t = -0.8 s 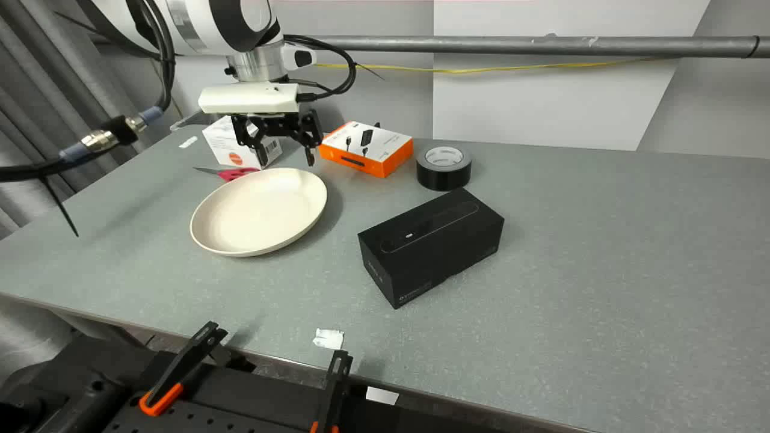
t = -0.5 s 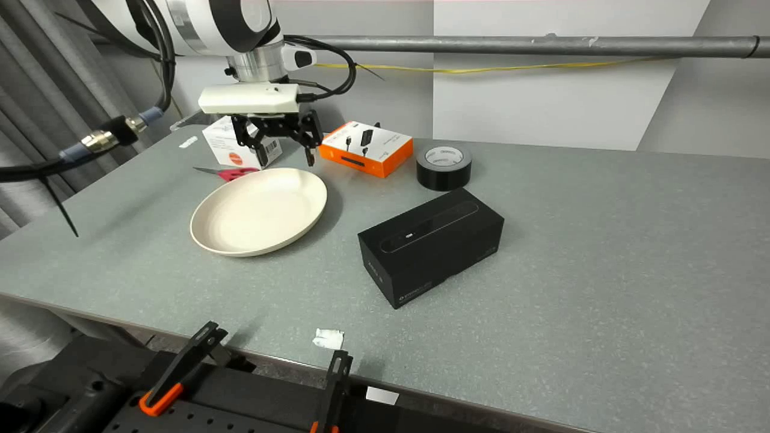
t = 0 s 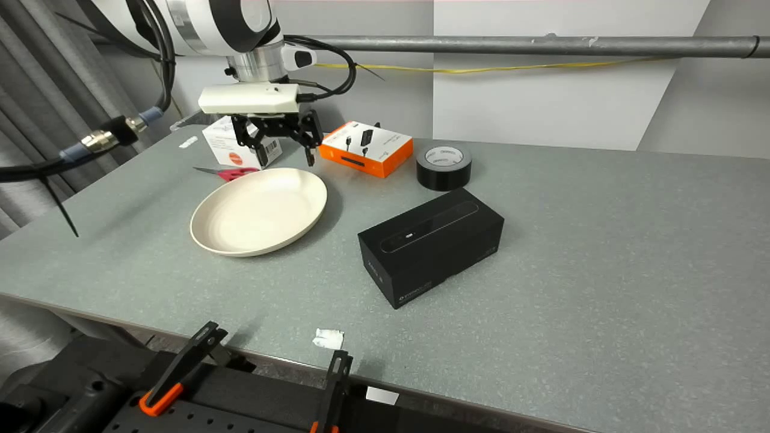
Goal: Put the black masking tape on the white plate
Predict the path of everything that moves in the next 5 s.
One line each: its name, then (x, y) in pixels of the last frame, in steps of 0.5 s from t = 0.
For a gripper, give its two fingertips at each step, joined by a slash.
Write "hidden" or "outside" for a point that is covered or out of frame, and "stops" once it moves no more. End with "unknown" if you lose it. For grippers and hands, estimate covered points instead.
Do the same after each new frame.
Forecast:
black tape roll: (443, 167) (443, 167) (443, 167) (443, 167) (443, 167) (443, 167) (443, 167) (443, 167) (442, 165) (428, 144) (351, 147)
gripper: (310, 163)/(267, 164) (310, 163)/(267, 164) (310, 163)/(267, 164) (348, 153)/(305, 153) (435, 136)/(391, 135) (432, 136)/(389, 136) (431, 145)/(392, 146) (436, 156)/(401, 155) (429, 163)/(414, 161) (415, 142)/(404, 141) (335, 148)/(324, 151)

